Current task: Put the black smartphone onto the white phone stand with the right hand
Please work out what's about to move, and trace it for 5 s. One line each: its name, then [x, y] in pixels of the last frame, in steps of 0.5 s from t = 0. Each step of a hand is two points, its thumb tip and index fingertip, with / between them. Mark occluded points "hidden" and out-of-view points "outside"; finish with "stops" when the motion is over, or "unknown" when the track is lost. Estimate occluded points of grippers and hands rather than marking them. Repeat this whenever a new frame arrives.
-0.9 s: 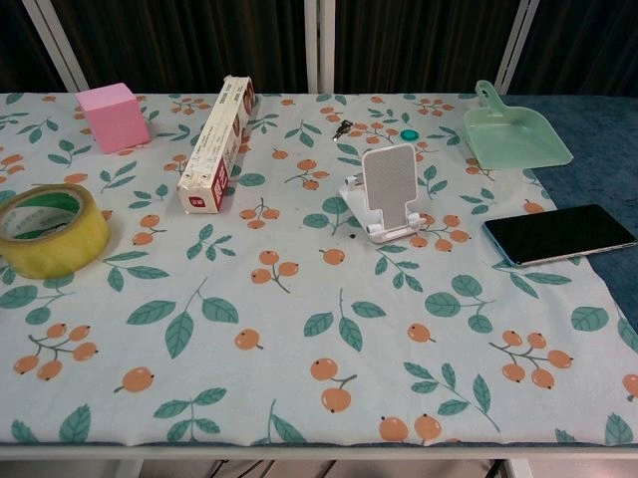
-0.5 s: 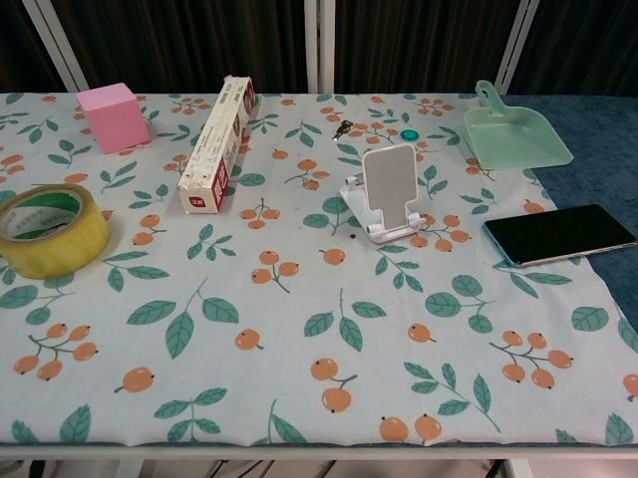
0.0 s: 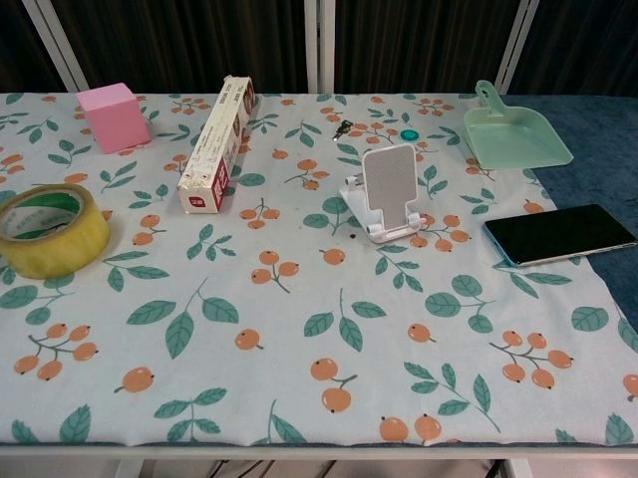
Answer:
black smartphone: [559, 235] [559, 235] [559, 235] [559, 235] [559, 235] [561, 237] [555, 227] [557, 204] [530, 87] [450, 81] [418, 95]
right robot hand: outside [636, 244]/[551, 179] [602, 266]/[522, 200] [597, 263]/[522, 197] [593, 261]/[530, 205] [589, 260]/[538, 214] [583, 250]/[534, 202] [586, 227]/[539, 178] [564, 111]/[511, 48] [492, 64]/[409, 63] [454, 74]/[374, 92]

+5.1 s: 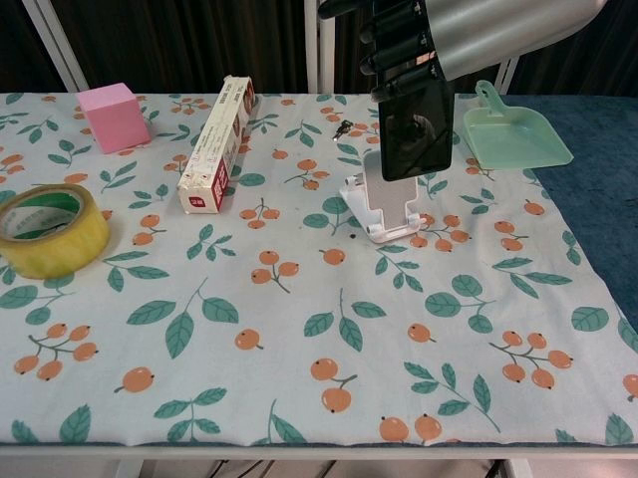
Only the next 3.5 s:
black smartphone: [415, 98] [420, 113] [416, 133] [409, 146] [407, 154] [396, 155] [396, 161] [397, 165]
right robot hand: [449, 78]/[372, 97] [453, 95]/[380, 112] [449, 115]/[378, 130] [442, 126]/[371, 142] [439, 133]/[370, 150] [430, 133]/[361, 152] [433, 135]/[373, 152] [439, 133]/[369, 153]

